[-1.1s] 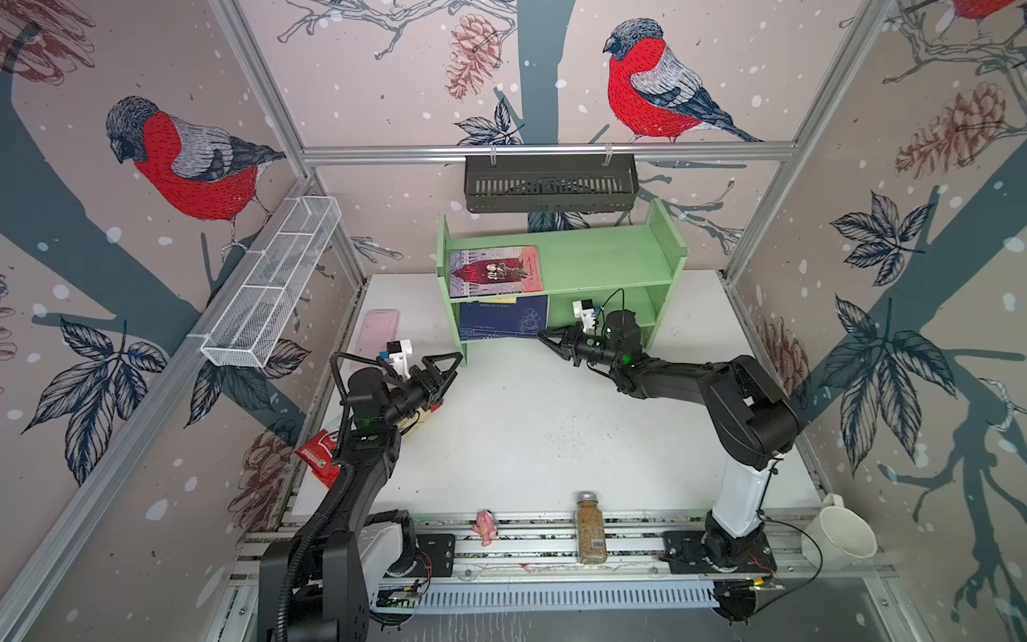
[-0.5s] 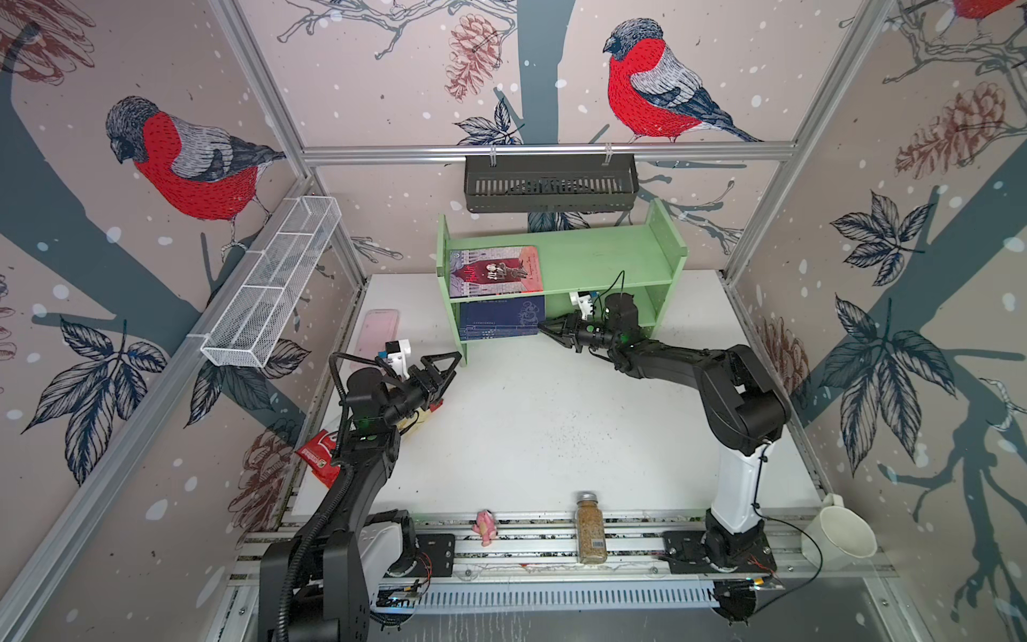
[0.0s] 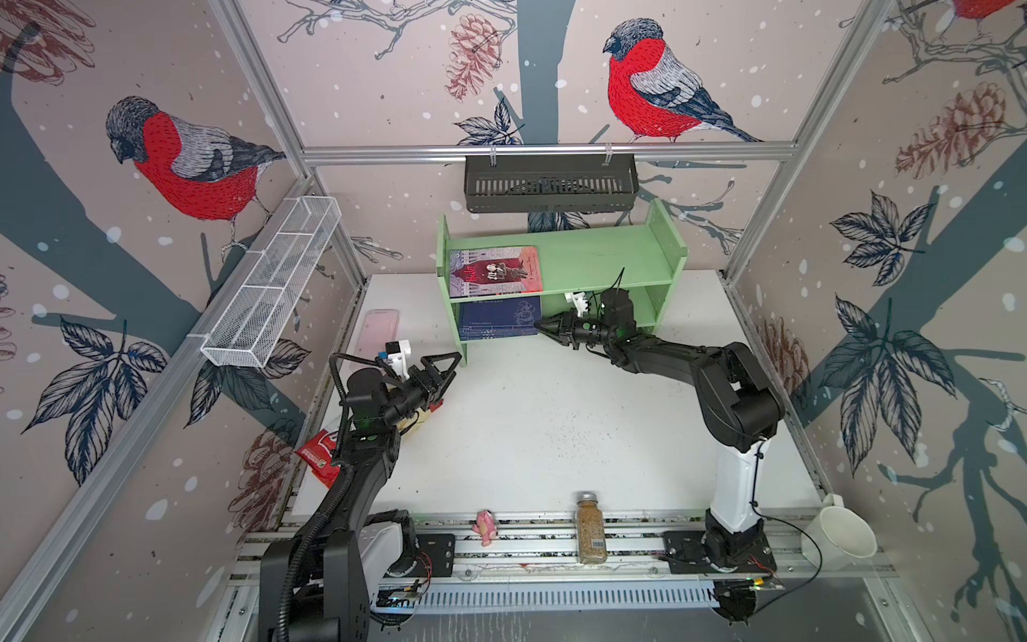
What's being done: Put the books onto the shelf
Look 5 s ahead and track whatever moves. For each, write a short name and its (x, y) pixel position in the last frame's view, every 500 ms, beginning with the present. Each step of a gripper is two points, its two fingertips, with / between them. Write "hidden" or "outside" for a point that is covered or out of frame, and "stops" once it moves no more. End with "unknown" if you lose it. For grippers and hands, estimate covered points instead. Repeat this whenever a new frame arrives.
robot's left gripper: (454, 370)/(460, 356) (454, 371)/(459, 356) (454, 371)/(459, 356) (453, 369)/(459, 354) (453, 356)/(459, 345) (452, 351)/(459, 342) (457, 347)/(464, 339) (459, 348)/(465, 339) (459, 347)/(465, 339) (451, 343)/(463, 338) (432, 361)/(456, 360)
robot's right gripper: (535, 326)/(535, 327) (540, 327)/(544, 333) (547, 321)/(552, 326) (544, 312)/(546, 315) (541, 314)/(542, 316) (538, 313)/(539, 314) (537, 312)/(538, 314) (535, 311)/(536, 312) (535, 307)/(537, 310) (543, 313)/(547, 318) (557, 345)/(564, 351)

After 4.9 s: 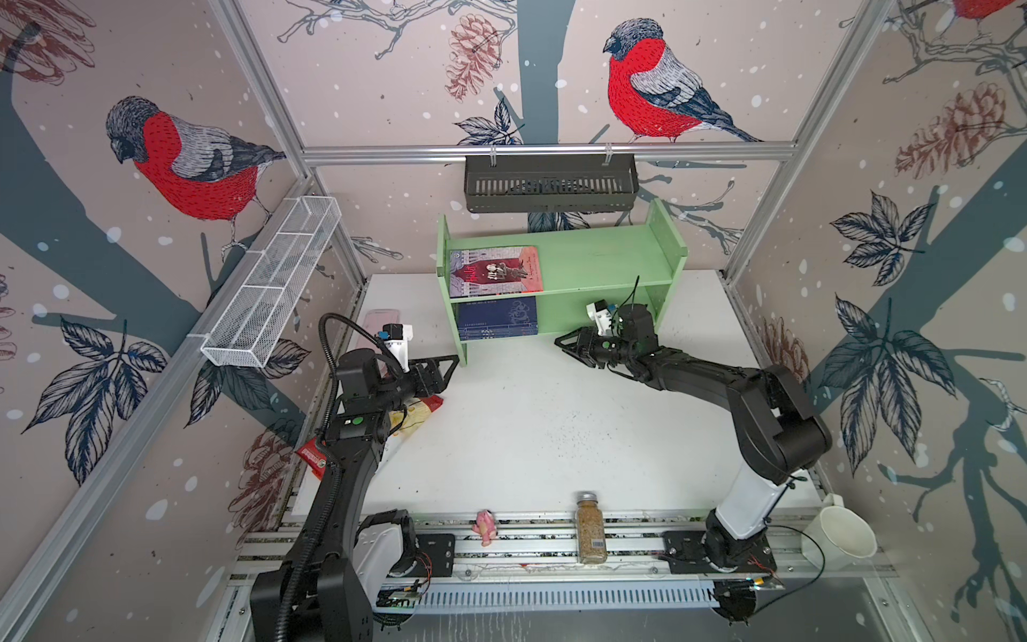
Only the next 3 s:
robot's left gripper: (434, 360)/(457, 358) (416, 381)/(449, 380) (403, 382)/(438, 380) (396, 374)/(433, 373) (396, 373)/(433, 372) (401, 373)/(438, 374) (407, 357)/(444, 361)
robot's right gripper: (555, 342)/(562, 348) (588, 364)/(604, 369) (666, 358)/(704, 373) (724, 377)/(764, 401) (713, 370)/(753, 389) (691, 350)/(731, 360) (681, 354)/(722, 362)

